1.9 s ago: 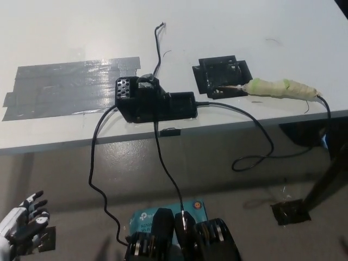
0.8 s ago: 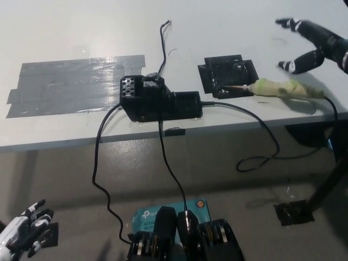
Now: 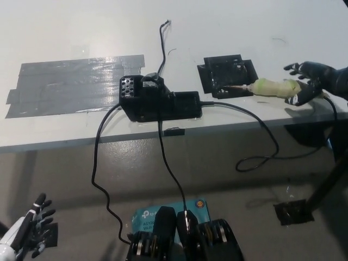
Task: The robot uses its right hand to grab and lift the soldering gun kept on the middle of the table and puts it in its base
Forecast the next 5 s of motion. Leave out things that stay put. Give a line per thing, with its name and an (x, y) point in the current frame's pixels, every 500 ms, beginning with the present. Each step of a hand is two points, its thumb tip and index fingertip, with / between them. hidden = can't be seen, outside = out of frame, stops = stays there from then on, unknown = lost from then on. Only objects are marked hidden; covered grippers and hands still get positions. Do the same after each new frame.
soldering iron with tape-wrapped green handle: (281, 89) (279, 93) (279, 95) (280, 96) (277, 94) (273, 91) (272, 91) (269, 93) (269, 96) (261, 62) (245, 42)
left robot hand: (33, 256)/(44, 194) (37, 257)/(49, 195) (42, 258)/(58, 197) (47, 259)/(66, 200) (51, 258)/(76, 202) (57, 258)/(89, 204) (62, 257)/(97, 205) (65, 253)/(101, 202) (64, 254)/(99, 202) (63, 255)/(98, 203) (62, 257)/(98, 205)
right robot hand: (286, 101)/(284, 69) (278, 116)/(276, 81) (286, 115)/(283, 75) (290, 114)/(287, 70) (291, 112)/(283, 72) (287, 110)/(277, 77) (283, 108)/(274, 80) (281, 105)/(275, 86) (281, 107)/(273, 89) (278, 74)/(270, 56) (266, 54)/(257, 36)

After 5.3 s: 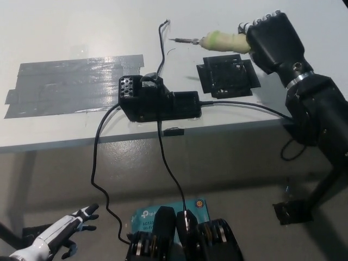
soldering iron with tape-wrapped green handle: (231, 42) (222, 49) (218, 58) (215, 64) (212, 66) (211, 67) (210, 65) (213, 62) (215, 62) (218, 54) (217, 63)
left robot hand: (62, 257)/(98, 206) (62, 258)/(98, 207) (63, 259)/(99, 208) (63, 259)/(99, 208) (64, 259)/(100, 208) (65, 259)/(101, 208) (65, 259)/(101, 208) (66, 258)/(102, 207) (67, 258)/(104, 207) (68, 259)/(105, 208) (69, 260)/(105, 212)
right robot hand: (253, 54)/(241, 35) (246, 59)/(232, 41) (243, 66)/(227, 48) (239, 71)/(222, 54) (235, 73)/(219, 56) (234, 74)/(217, 57) (233, 72)/(217, 55) (236, 70)/(219, 53) (236, 70)/(220, 53) (240, 62)/(225, 45) (239, 71)/(225, 54)

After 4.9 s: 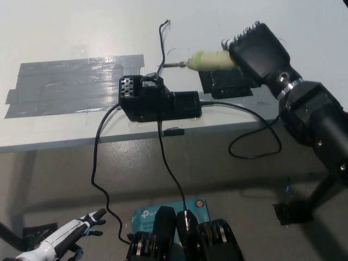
soldering iron with tape-wrapped green handle: (216, 61) (217, 80) (216, 78) (212, 76) (209, 82) (204, 72) (198, 71) (189, 69) (181, 58) (183, 68) (179, 67)
left robot hand: (70, 260)/(105, 210) (69, 260)/(103, 224) (70, 260)/(104, 225) (71, 260)/(105, 225) (73, 260)/(108, 224) (77, 260)/(112, 222) (81, 260)/(115, 221) (84, 260)/(119, 219) (90, 260)/(124, 216) (91, 260)/(127, 214) (90, 259)/(128, 211)
right robot hand: (239, 69)/(225, 52) (241, 88)/(226, 71) (239, 86)/(225, 70) (234, 84)/(219, 67) (231, 90)/(216, 74) (224, 79)/(209, 64) (217, 77)/(202, 62) (207, 74)/(192, 60) (194, 59)/(175, 45) (198, 72)/(181, 59) (191, 73)/(171, 57)

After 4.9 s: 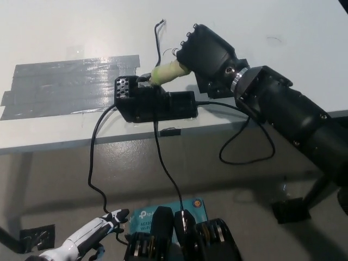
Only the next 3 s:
soldering iron with tape-wrapped green handle: (178, 69) (184, 63) (184, 63) (186, 62) (188, 62) (180, 64) (184, 63)
left robot hand: (90, 259)/(129, 211) (87, 259)/(126, 211) (86, 260)/(125, 212) (89, 260)/(122, 217) (87, 260)/(120, 220) (80, 260)/(112, 224) (70, 260)/(99, 224)
right robot hand: (194, 72)/(176, 58) (181, 77)/(148, 50) (182, 87)/(152, 60) (175, 69)/(136, 34) (206, 98)/(163, 53) outside outside

